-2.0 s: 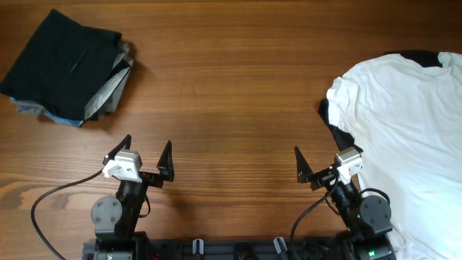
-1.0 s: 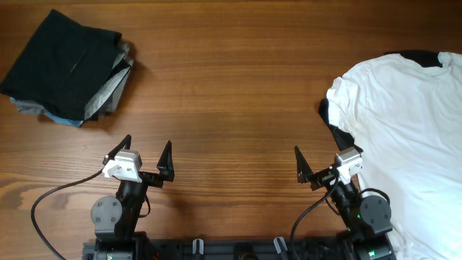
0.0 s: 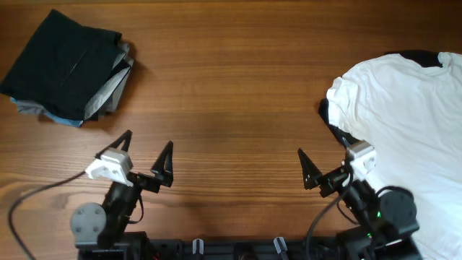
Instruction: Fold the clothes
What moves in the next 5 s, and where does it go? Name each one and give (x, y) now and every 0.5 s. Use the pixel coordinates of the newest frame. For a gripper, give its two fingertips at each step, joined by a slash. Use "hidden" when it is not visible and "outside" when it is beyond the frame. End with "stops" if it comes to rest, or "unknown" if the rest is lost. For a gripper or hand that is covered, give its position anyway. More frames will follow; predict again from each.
white T-shirt: (409, 144) (409, 144) (409, 144) (409, 144) (409, 144) (409, 144) (411, 144) (422, 142) (344, 151) (299, 158) (293, 156)
robot's left gripper: (128, 132)/(166, 141) (122, 90)/(160, 85) (136, 100)/(170, 94) (137, 102)/(170, 95) (137, 102)/(170, 95) (137, 102)/(170, 95) (137, 102)/(170, 95) (136, 100)/(170, 93) (89, 68)/(134, 64) (100, 64)/(145, 62) (214, 59)/(238, 69)
robot's right gripper: (299, 150)/(336, 131) (281, 88)/(315, 80) (338, 66)/(363, 77) (345, 85)/(348, 86) (350, 75)/(360, 79) (339, 88)/(349, 91) (347, 86)/(348, 86) (424, 52)/(424, 52) (228, 75)/(231, 73) (193, 112)/(224, 92) (302, 86)/(337, 94)

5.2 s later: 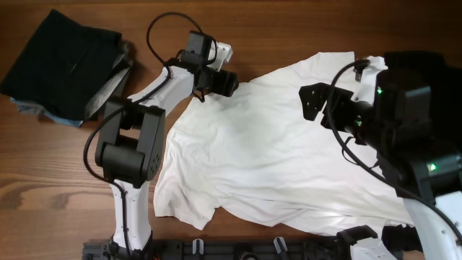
white T-shirt: (290, 155) (283, 150) (251, 140) (219, 130) (219, 130) (219, 130) (216, 125) (213, 121) (220, 121) (232, 123) (232, 123)
black T-shirt: (408, 144) (408, 144) (408, 144) (408, 144) (418, 152) stops
robot's left gripper: (217, 76)/(238, 84) (210, 80)/(210, 80) (109, 66)/(126, 61) (179, 63)/(192, 65) (209, 70)/(221, 75) (218, 74)/(220, 74) (168, 43)/(172, 43) (149, 10)/(171, 7) (143, 37)/(170, 30) (146, 72)/(172, 63) (172, 116)/(194, 111)
robot's right gripper: (300, 90)/(335, 99) (295, 92)/(330, 103) (321, 90)/(349, 103) (321, 105)/(322, 105) (389, 113)/(389, 113) (406, 70)/(418, 83) (343, 91)/(363, 102) (323, 132)/(338, 142) (313, 144)/(314, 144) (353, 160)/(364, 171) (361, 70)/(373, 80)

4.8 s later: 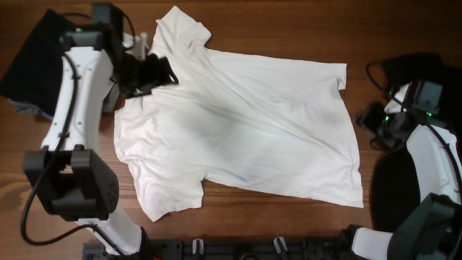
white T-shirt: (232, 123) (232, 123) (232, 123) (238, 115) stops
robot's left gripper: (155, 94)/(179, 86) (175, 133)/(197, 129) (178, 159)/(187, 154) (179, 161)/(185, 157) (177, 162)/(191, 154) (157, 159)/(172, 150) (126, 176)/(136, 165) (139, 184)/(147, 177) (139, 181)/(153, 170) (155, 135)/(155, 135) (141, 172)/(154, 161)
robot's right gripper: (355, 110)/(367, 121) (345, 68)/(356, 77) (341, 59)/(352, 68) (344, 56)/(344, 56) (349, 34)/(370, 49) (372, 17)/(401, 33) (347, 87)/(373, 109) (333, 114)/(357, 134) (334, 113)/(359, 133) (335, 110)/(360, 131) (334, 122)/(359, 144)

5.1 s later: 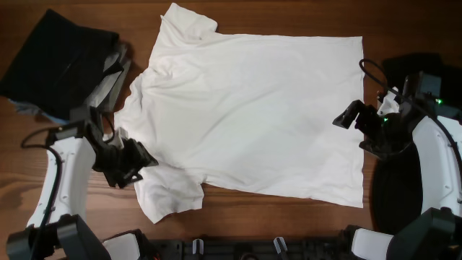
white T-shirt: (240, 114) (240, 114) (241, 113) (243, 112) (244, 112) (245, 103) (246, 92) (247, 86) (246, 91) (249, 109) (248, 98)
robot's left gripper: (143, 177)/(157, 164) (161, 200)/(164, 196) (161, 183)/(161, 183) (160, 182)/(160, 182) (160, 181)/(160, 181) (151, 151)/(151, 151) (163, 115)/(163, 115) (155, 96)/(155, 96) (156, 121)/(156, 121) (149, 163)/(149, 163) (146, 140)/(147, 140)
robot's right gripper: (334, 122)/(359, 144) (335, 120)/(361, 142) (340, 156)/(361, 186) (346, 179)/(362, 209) (350, 196)/(350, 197) (364, 162)/(364, 163) (367, 145)/(367, 146) (366, 125)/(366, 126) (350, 138)/(351, 139) (370, 174)/(371, 174) (373, 159)/(373, 160)

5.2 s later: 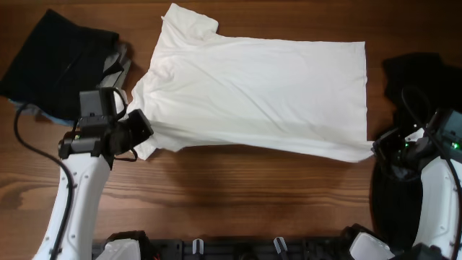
white T-shirt: (247, 92) (246, 91) (245, 92) (245, 92) (243, 93) (239, 94) (239, 98) (249, 103) (252, 106) (248, 107) (248, 109)
robot's left gripper: (145, 125)/(145, 125) (150, 115)/(150, 115) (149, 112)/(151, 111) (142, 134)/(160, 126) (153, 141)/(153, 141) (130, 138)/(142, 130) (129, 147)/(147, 135) (126, 160)/(146, 147) (136, 158)/(137, 158) (109, 147)/(109, 147) (96, 143)/(109, 130)
robot's right gripper: (373, 148)/(374, 149) (363, 130)/(364, 132) (355, 108)/(360, 118) (348, 129)/(363, 150) (341, 140)/(362, 165) (333, 142)/(352, 163) (337, 160)/(337, 160) (361, 164)/(361, 165) (363, 165)/(363, 165) (360, 170)/(361, 170) (357, 162)/(368, 178)

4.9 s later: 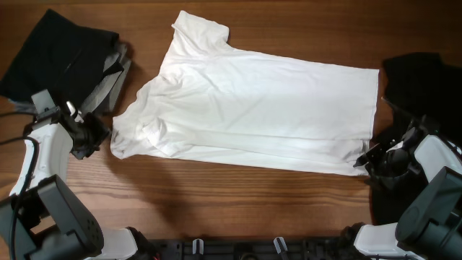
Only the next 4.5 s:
robot's left gripper: (98, 142)/(108, 132) (141, 134)/(155, 126) (172, 146)/(184, 145) (174, 147)/(176, 147) (169, 150)/(177, 150) (171, 151)/(176, 151) (165, 157)/(179, 156) (172, 150)/(177, 150) (174, 152)/(174, 152) (182, 104)/(182, 104)
robot's right gripper: (355, 166)/(365, 180) (366, 137)/(376, 154) (368, 127)/(379, 145) stops

